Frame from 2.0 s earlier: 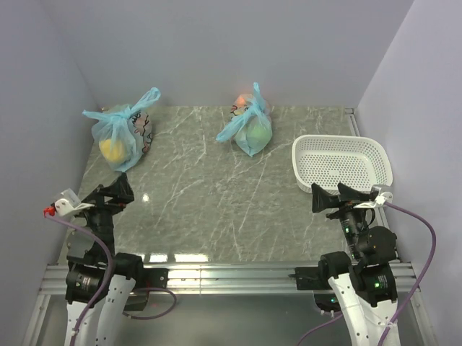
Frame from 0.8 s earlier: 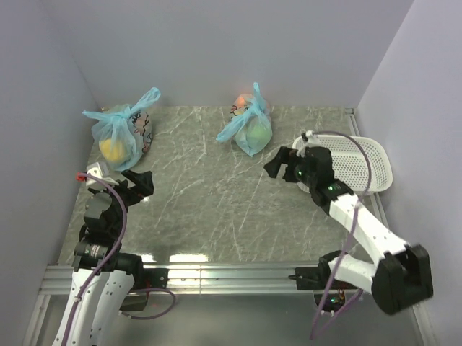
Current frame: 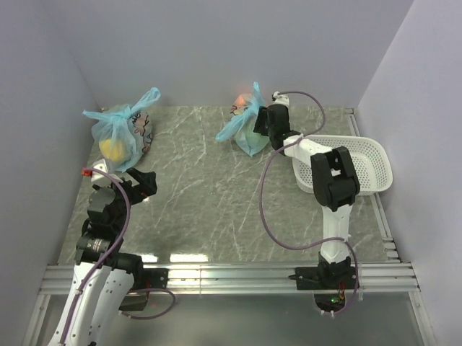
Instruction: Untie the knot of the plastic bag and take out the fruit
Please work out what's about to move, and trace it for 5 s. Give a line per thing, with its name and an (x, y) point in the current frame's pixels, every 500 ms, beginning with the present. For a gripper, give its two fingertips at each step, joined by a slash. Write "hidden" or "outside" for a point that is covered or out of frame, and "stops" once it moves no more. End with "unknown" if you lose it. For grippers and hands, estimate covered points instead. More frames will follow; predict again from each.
blue printed plastic bag: (249, 123) (242, 143) (225, 195) (257, 187) (256, 187) (231, 203) (225, 209) (230, 211) (233, 213) (235, 203) (226, 195)
green apple: (255, 135) (247, 156) (232, 210) (272, 205) (271, 206) (251, 215) hidden hidden hidden hidden hidden
orange fruit: (243, 102) (247, 112) hidden (246, 161) (245, 161) (215, 175) (196, 201) hidden hidden hidden hidden
yellow fruit: hidden hidden hidden (245, 179) (244, 179) (217, 194) (213, 212) (217, 215) (222, 221) (226, 215) hidden
robot's left gripper: (131, 181)/(153, 173) (132, 181)/(155, 173) (137, 182)/(160, 175) (158, 182)/(177, 176) (153, 178)/(174, 173) (155, 179)/(175, 174) (189, 187)/(206, 184) (196, 190)/(214, 194) (206, 192)/(221, 200) (208, 188)/(208, 188) (170, 176)/(170, 176)
robot's right gripper: (256, 124)/(268, 126) (250, 144)/(250, 144) (237, 197)/(237, 197) (273, 188)/(291, 189) (257, 179)/(272, 179) (232, 194)/(232, 194) (229, 200)/(229, 200) (235, 203)/(235, 203) (236, 205)/(236, 205) (245, 197)/(245, 197) (279, 180)/(280, 180)

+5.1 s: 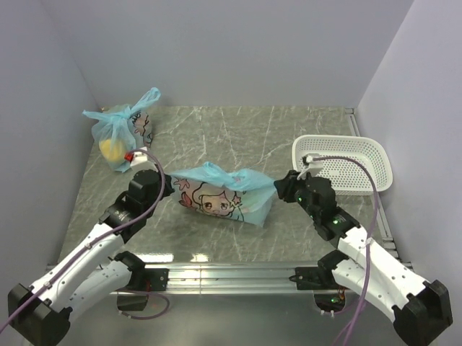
blue printed plastic bag: (224, 194) (215, 197) (213, 197) (210, 196) (220, 199) (224, 201) (222, 201) (222, 201) (179, 193) stops
green apple: hidden hidden hidden (243, 200) hidden (248, 203) hidden hidden (193, 190) hidden hidden
robot's left gripper: (169, 176)/(169, 176) (173, 177)/(173, 177) (171, 179)/(171, 179) (163, 177)/(163, 177) (157, 175)/(177, 173) (192, 185)/(215, 186) (190, 204)/(213, 201) (190, 188)/(190, 188) (167, 154)/(167, 154) (171, 162)/(171, 162) (168, 160)/(168, 160)
robot's right gripper: (274, 182)/(280, 182) (226, 199)/(240, 184) (234, 194)/(238, 189) (250, 180)/(250, 180) (264, 176)/(264, 176) (253, 184)/(253, 184) (253, 184)/(253, 184) (261, 180)/(261, 180) (269, 176)/(274, 174) (210, 174)/(227, 160) (181, 170)/(198, 161)

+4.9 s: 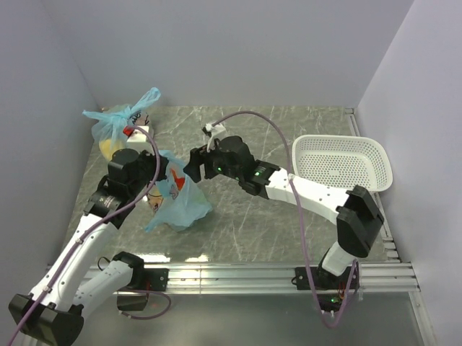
blue printed plastic bag: (176, 195) (180, 193) (200, 182) (207, 184) (217, 189) (219, 191) (222, 189) (221, 187) (216, 176) (223, 193) (227, 192)
green-yellow citrus fruit: hidden hidden hidden (203, 216) (204, 213) (204, 213) (204, 211) hidden hidden (225, 206) (224, 205)
red apple: (179, 184) (186, 185) hidden hidden hidden hidden hidden hidden (225, 178) (228, 185) (232, 184)
green apple: hidden hidden (217, 213) (225, 215) (228, 216) (229, 218) (230, 219) (228, 216) (236, 198) (242, 195) (244, 192)
orange fruit: hidden hidden (209, 167) (220, 174) (233, 179) (233, 179) (232, 177) hidden (197, 171) (210, 175) hidden
yellow fruit: (155, 200) (159, 197) hidden hidden hidden hidden (209, 174) hidden hidden (210, 197) (212, 200)
robot's left gripper: (167, 159)/(167, 159) (169, 156)/(169, 156) (149, 152)/(174, 148) (170, 180)/(188, 173) (198, 183)/(217, 179) (212, 181)/(231, 178) (219, 180)/(219, 180) (174, 169)/(174, 169) (167, 185)/(167, 185) (206, 210)/(208, 210) (200, 213)/(222, 211)
robot's right gripper: (184, 170)/(200, 161) (190, 167)/(190, 167) (211, 159)/(211, 159) (216, 168)/(216, 168) (239, 180)/(239, 180) (239, 181)/(239, 181) (241, 182)/(241, 182) (268, 172)/(268, 172) (252, 135)/(252, 135) (221, 166)/(238, 160) (245, 177)/(265, 173)

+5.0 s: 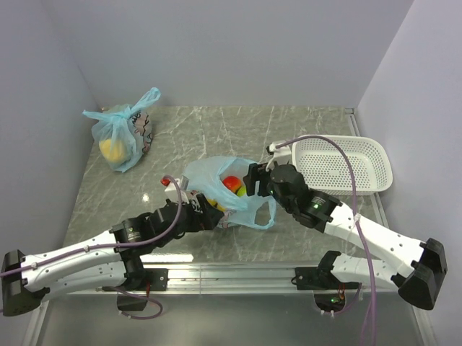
blue printed plastic bag: (227, 192) (227, 192) (225, 192) (225, 194) (222, 191) (222, 193) (222, 194) (221, 193) (217, 193) (212, 194) (208, 198)
red apple: (232, 185) (232, 184) (232, 183) (234, 187) (232, 187) hidden hidden (228, 184) (224, 183) (222, 187) (221, 193)
orange fruit: hidden hidden hidden (217, 180) (214, 177) (215, 177) (216, 177) (214, 177) (202, 178) (201, 180) hidden
robot's left gripper: (201, 214)/(222, 212) (200, 203)/(225, 204) (208, 195)/(233, 199) (215, 197)/(230, 202) (209, 187)/(209, 187) (182, 188)/(203, 184) (199, 190)/(210, 187) (190, 183)/(190, 183) (174, 178)/(174, 178) (176, 181)/(176, 181) (162, 178)/(162, 178)
robot's right gripper: (244, 178)/(264, 173) (245, 184)/(263, 179) (227, 191)/(242, 182) (214, 188)/(228, 179) (213, 189)/(227, 181) (209, 201)/(222, 194) (207, 202)/(219, 195) (219, 198)/(233, 192) (249, 194)/(262, 191) (221, 198)/(230, 193) (251, 203)/(264, 200)

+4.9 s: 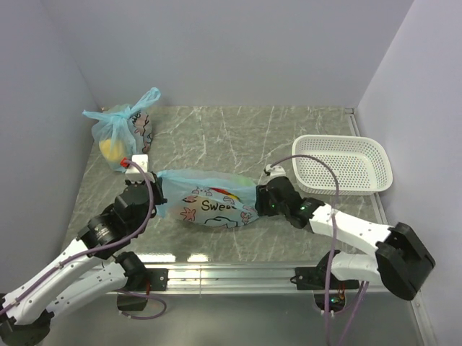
blue printed plastic bag: (208, 198) (212, 196) (214, 196) (209, 203) (210, 206) (213, 206) (211, 204) (213, 203) (214, 205) (217, 205) (220, 193)
green-yellow citrus fruit: (230, 200) (231, 200) hidden hidden (226, 210) (227, 211) (221, 207) hidden (227, 206) (230, 185) hidden
green apple: (244, 185) hidden hidden (244, 189) hidden hidden hidden hidden hidden (244, 202) (242, 199)
orange fruit: hidden hidden (194, 182) (193, 185) (194, 189) (195, 191) (194, 189) hidden (201, 192) hidden hidden
yellow fruit: hidden hidden (207, 197) (203, 197) (204, 201) (206, 204) (202, 203) (205, 201) (210, 201) (214, 204) hidden
robot's left gripper: (160, 178)/(160, 178) (171, 179)/(171, 179) (170, 179)/(170, 179) (172, 180)/(172, 180) (175, 182)/(175, 182) (174, 187)/(174, 187) (174, 187)/(174, 187) (175, 187)/(175, 187) (174, 186)/(174, 186) (173, 184)/(173, 184) (180, 152)/(180, 152)
robot's right gripper: (255, 207)/(266, 204) (231, 189)/(243, 182) (212, 190)/(221, 184) (206, 247)/(210, 240) (208, 220)/(216, 208) (213, 205)/(225, 193) (210, 209)/(224, 196) (217, 224)/(231, 208) (219, 222)/(231, 206) (215, 189)/(231, 175) (285, 133)/(305, 136)

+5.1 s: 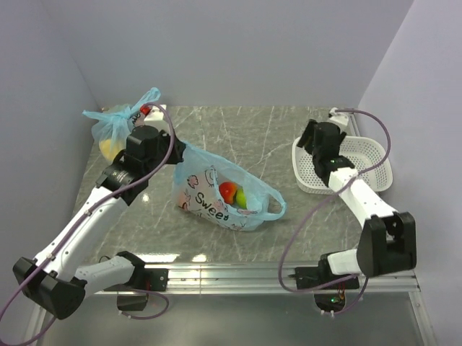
blue printed plastic bag: (221, 190) (217, 193) (218, 193) (218, 193) (218, 198) (216, 202) (213, 206) (210, 210) (209, 207) (209, 203) (210, 203)
orange fruit: hidden (207, 183) (207, 183) (207, 183) (204, 182) (200, 187) (195, 199) (191, 204) (192, 202) (191, 199) (193, 195)
yellow fruit: hidden (209, 198) (210, 198) (210, 198) (210, 198) (208, 199) (203, 202) (201, 205) (205, 202) (206, 204) (212, 208)
robot's left gripper: (184, 145)/(184, 145) (165, 159)/(178, 159) (153, 179)/(175, 174) (173, 196)/(191, 189) (188, 201)/(205, 195) (196, 204)/(202, 201) (186, 208)/(186, 208) (183, 215)/(183, 215) (185, 212)/(185, 212) stops
robot's right gripper: (305, 137)/(324, 144) (312, 151)/(333, 161) (245, 158)/(265, 152) (209, 206)/(219, 195) (196, 230)/(201, 218) (190, 249)/(192, 236) (202, 220)/(208, 207) (201, 214)/(208, 205) (199, 204)/(216, 190) (193, 202)/(207, 189) (207, 211)/(219, 197)

